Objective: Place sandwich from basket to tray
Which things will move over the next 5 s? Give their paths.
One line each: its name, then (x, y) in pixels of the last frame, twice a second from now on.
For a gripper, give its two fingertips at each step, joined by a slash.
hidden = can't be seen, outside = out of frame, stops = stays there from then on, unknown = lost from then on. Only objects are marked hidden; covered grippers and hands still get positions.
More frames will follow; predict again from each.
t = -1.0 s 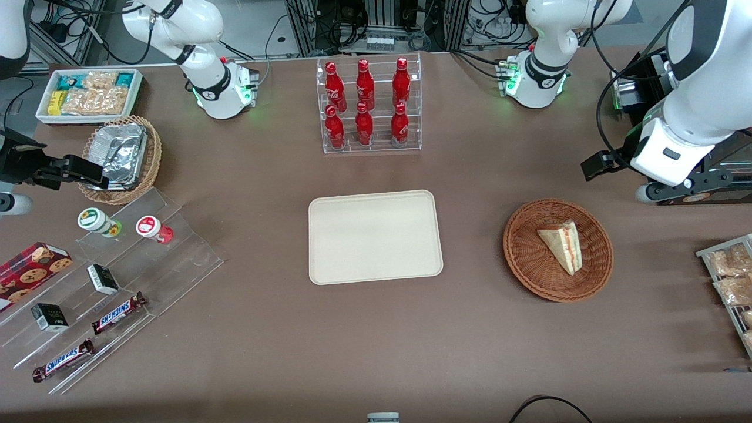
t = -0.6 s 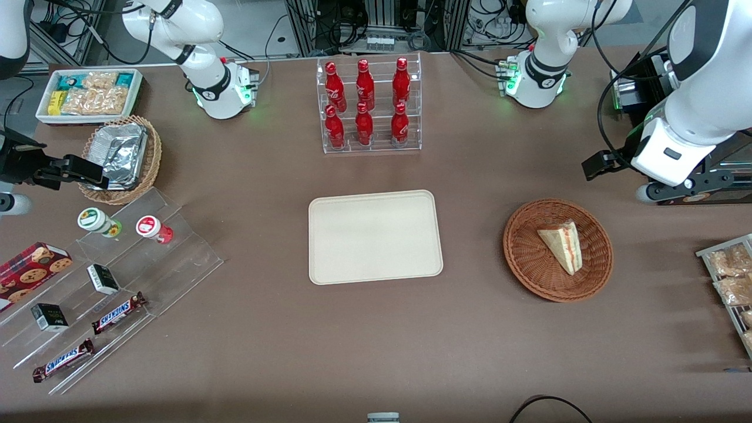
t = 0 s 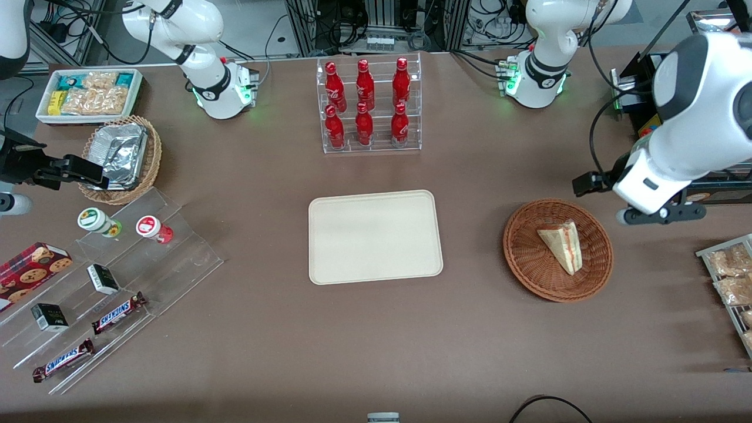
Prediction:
triangular sandwich: (563, 246) (563, 246) (563, 246) (563, 246) (563, 246) (563, 246) (565, 242) (525, 242) (475, 243) (423, 244) (389, 243)
gripper: (579, 193)/(622, 189) (565, 217)/(603, 213) (571, 229)/(606, 222) (564, 238)/(592, 223) (557, 239)/(581, 222) (551, 240)/(574, 225) (561, 231)/(570, 226) (534, 224)/(539, 222) (480, 220)/(486, 219) (419, 224)/(424, 223) (382, 223)/(387, 223)

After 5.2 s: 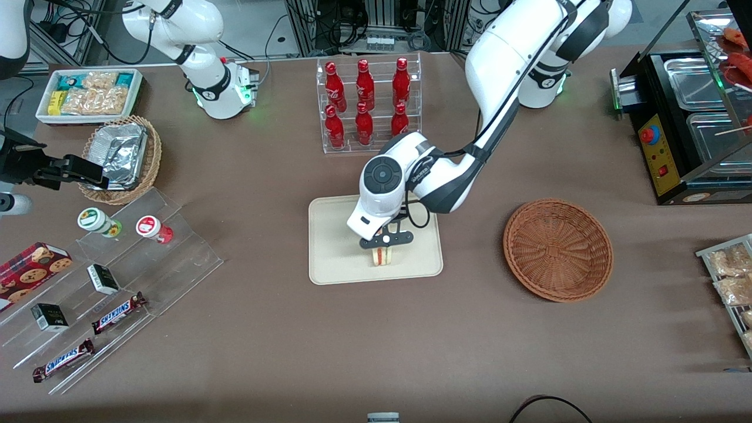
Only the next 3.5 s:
gripper: (378, 226)/(383, 225) (379, 228)/(384, 227) (375, 224)/(381, 223) (362, 231)/(389, 225) (402, 235)/(438, 230) (472, 235)/(512, 235) (527, 211)/(569, 212) (586, 179)/(631, 181)

